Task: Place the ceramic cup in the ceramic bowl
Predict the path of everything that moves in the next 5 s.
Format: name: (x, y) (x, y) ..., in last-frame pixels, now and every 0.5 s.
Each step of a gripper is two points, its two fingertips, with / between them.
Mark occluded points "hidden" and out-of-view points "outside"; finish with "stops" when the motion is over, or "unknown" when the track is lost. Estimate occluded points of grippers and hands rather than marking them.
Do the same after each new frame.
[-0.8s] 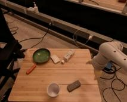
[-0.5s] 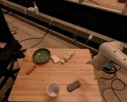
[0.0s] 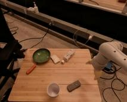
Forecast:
robot's right gripper: (95, 79)/(87, 65) (95, 79)/(87, 65) (95, 79)/(87, 65) (94, 79)/(86, 65) (85, 81)/(75, 67) (74, 85)/(62, 73) (67, 95)/(52, 85) (67, 96)/(52, 86) (70, 98)/(55, 89) (66, 99)/(54, 93) (59, 97)/(55, 94)

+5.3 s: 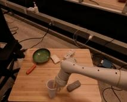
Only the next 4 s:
white ceramic cup: (52, 89) (53, 76) (54, 64) (52, 60) (50, 57) (47, 54) (42, 50) (43, 50) (45, 50)
robot's right gripper: (57, 93)/(54, 89) (58, 81)/(55, 77) (59, 69)/(56, 66) (59, 68)/(56, 65) (57, 65)/(54, 62) (51, 58)/(49, 55) (46, 55)/(44, 52) (47, 53)/(45, 50) (49, 54)/(47, 51)

